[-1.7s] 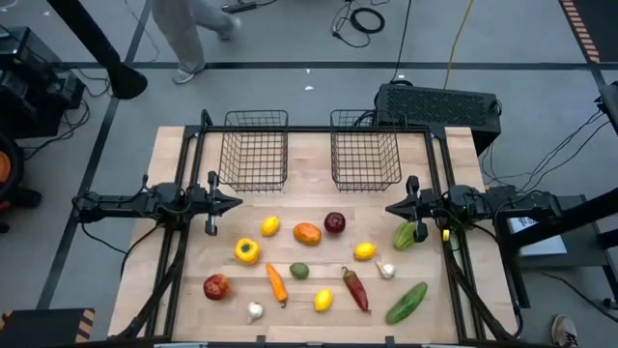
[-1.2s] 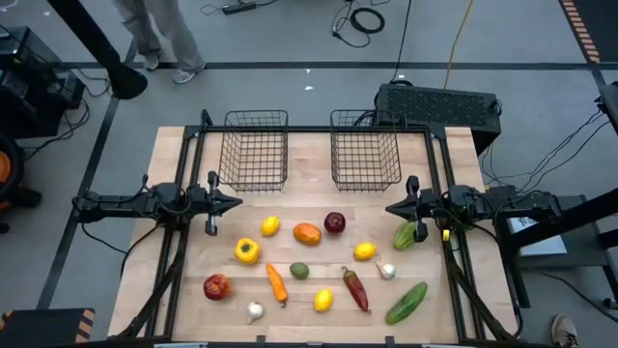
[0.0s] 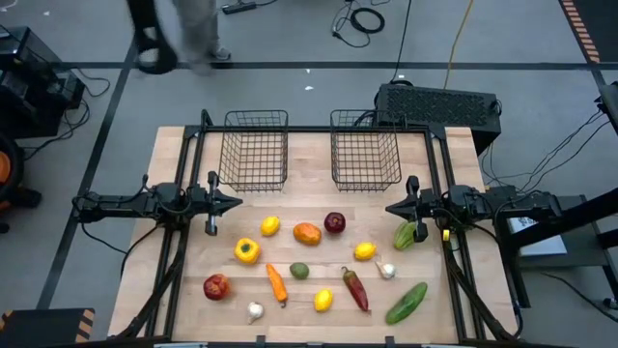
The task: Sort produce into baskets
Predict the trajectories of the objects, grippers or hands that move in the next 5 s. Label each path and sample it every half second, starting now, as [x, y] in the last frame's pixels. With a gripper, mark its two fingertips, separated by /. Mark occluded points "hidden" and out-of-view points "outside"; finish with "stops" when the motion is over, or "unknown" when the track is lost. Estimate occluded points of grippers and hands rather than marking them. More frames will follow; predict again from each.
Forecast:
robot's left gripper: [243, 203]/[243, 203] [243, 203]/[243, 203] [243, 203]/[243, 203] [243, 203]/[243, 203] [243, 203]/[243, 203] [243, 203]/[243, 203] [242, 202]/[242, 202] [238, 193]/[238, 194] [223, 176]/[223, 177] [247, 210]/[247, 210] [261, 234]/[261, 235]
robot's right gripper: [385, 209]/[385, 209] [385, 209]/[385, 209] [385, 209]/[385, 209] [385, 209]/[385, 209] [404, 196]/[404, 196] [408, 169]/[408, 169] [354, 208]/[354, 208] [337, 232]/[337, 232] [336, 235]/[336, 235] [343, 246]/[343, 246] [355, 260]/[354, 252]

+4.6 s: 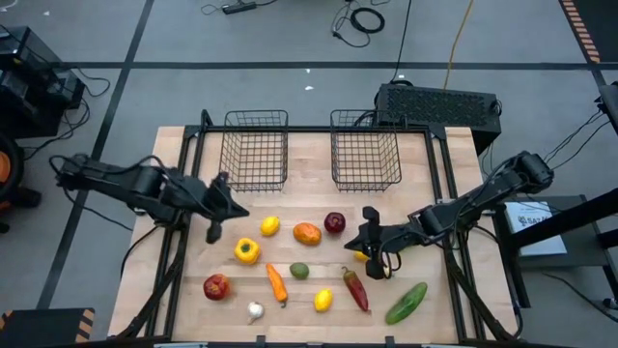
robot's left gripper: [250, 215]/[250, 215] [264, 237]/[264, 237] [273, 246]/[273, 247] [262, 240]/[263, 251] [247, 244]/[249, 255] [247, 240]/[249, 251] [249, 243]/[250, 249] [250, 245]/[250, 246] [250, 241]/[251, 249] [253, 241]/[254, 249] [256, 245]/[256, 247]
robot's right gripper: [345, 248]/[345, 248] [353, 260]/[353, 250] [349, 258]/[351, 241] [343, 259]/[345, 242] stops

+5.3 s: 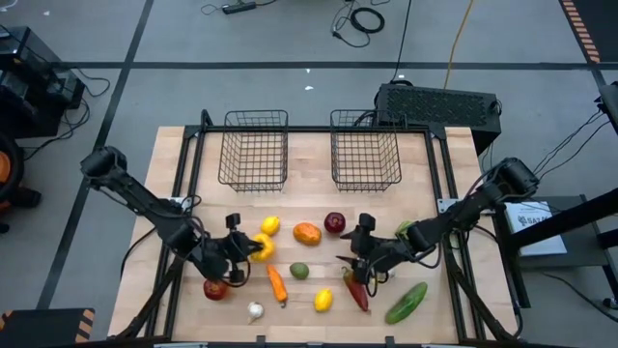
yellow bell pepper: [260, 247] [282, 235] [291, 226] [293, 224] [292, 226] [291, 226] [291, 226] [299, 215] [321, 187] [343, 159] [350, 150]
robot's left gripper: [263, 245]/[263, 247] [281, 233]/[281, 236] [288, 222]/[288, 225] [289, 228]/[289, 231] [293, 222]/[292, 225] [291, 224]/[290, 226] [291, 224]/[290, 226] [290, 219]/[289, 224] [279, 195]/[280, 214] [271, 192]/[273, 211] [270, 193]/[272, 211]
robot's right gripper: [335, 255]/[337, 238] [321, 256]/[324, 229] [305, 237]/[309, 207] [304, 237]/[301, 207] [302, 238]/[295, 209] [295, 241]/[288, 214] [296, 239]/[289, 215] [295, 236]/[289, 213] [304, 226]/[298, 203] [341, 174]/[344, 151] [353, 150]/[364, 135]

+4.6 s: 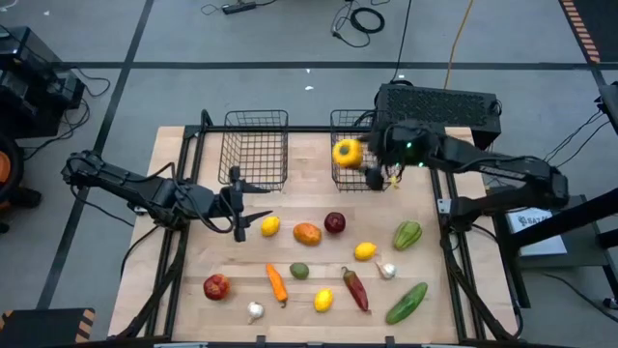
robot's right gripper: [349, 161]/[355, 139] [351, 151]/[363, 136] [343, 157]/[355, 145] [345, 158]/[357, 146] [344, 162]/[355, 149] [343, 168]/[353, 154] [343, 168]/[354, 152] [343, 161]/[354, 144] [369, 200]/[374, 180] [367, 200]/[369, 186] [362, 190]/[364, 185]

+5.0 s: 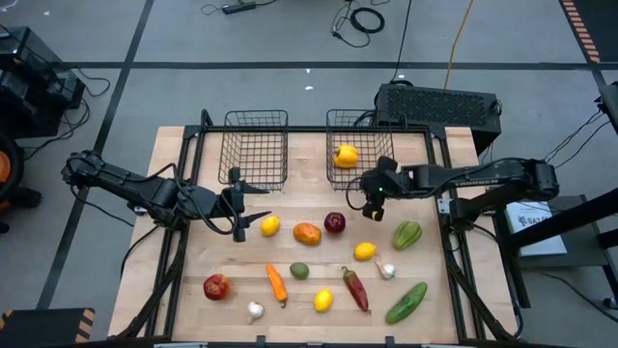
dark red apple: [334, 223] [334, 223] [334, 223] [334, 223] [333, 221] [332, 220] [331, 217] [330, 214] [325, 217] [317, 221] [316, 219]
robot's left gripper: [270, 193]/[271, 211] [270, 196]/[271, 215] [277, 214]/[276, 232] [283, 218]/[282, 236] [283, 218]/[282, 236] [284, 218]/[283, 236] [284, 218]/[283, 236] [284, 218]/[282, 236] [288, 212]/[288, 235] [297, 212]/[298, 241] [306, 205]/[309, 232]
robot's right gripper: [362, 190]/[364, 185] [358, 209]/[361, 202] [345, 241]/[349, 227] [340, 228]/[347, 211] [333, 223]/[337, 213] [333, 219]/[337, 212] [331, 218]/[333, 214] [332, 214]/[333, 214] [331, 216]/[331, 216] [326, 218]/[326, 218] [326, 217]/[326, 217]

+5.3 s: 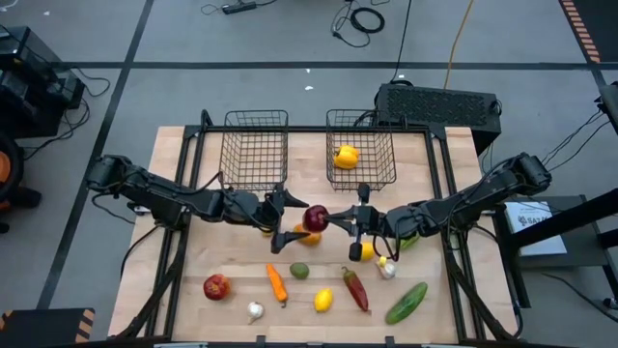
dark red apple: [316, 218] [315, 218] [315, 218] [313, 217] [309, 211] [278, 162] [262, 136] [266, 129] [269, 134] [267, 153] [268, 161]
robot's left gripper: [309, 206]/[309, 234] [312, 209]/[312, 234] [313, 210]/[312, 233] [313, 212]/[312, 231] [311, 211]/[310, 230] [269, 152]/[278, 168] [254, 139]/[268, 147] [259, 134]/[272, 139] [258, 134]/[275, 141] [265, 130]/[280, 139] [267, 166]/[272, 185]
robot's right gripper: [326, 217]/[326, 217] [325, 217]/[325, 217] [325, 219]/[325, 219] [325, 220]/[325, 217] [333, 220]/[336, 199] [348, 243]/[348, 218] [347, 249]/[346, 223] [347, 249]/[346, 224] [347, 249]/[346, 224] [348, 250]/[347, 225] [342, 257]/[343, 235]

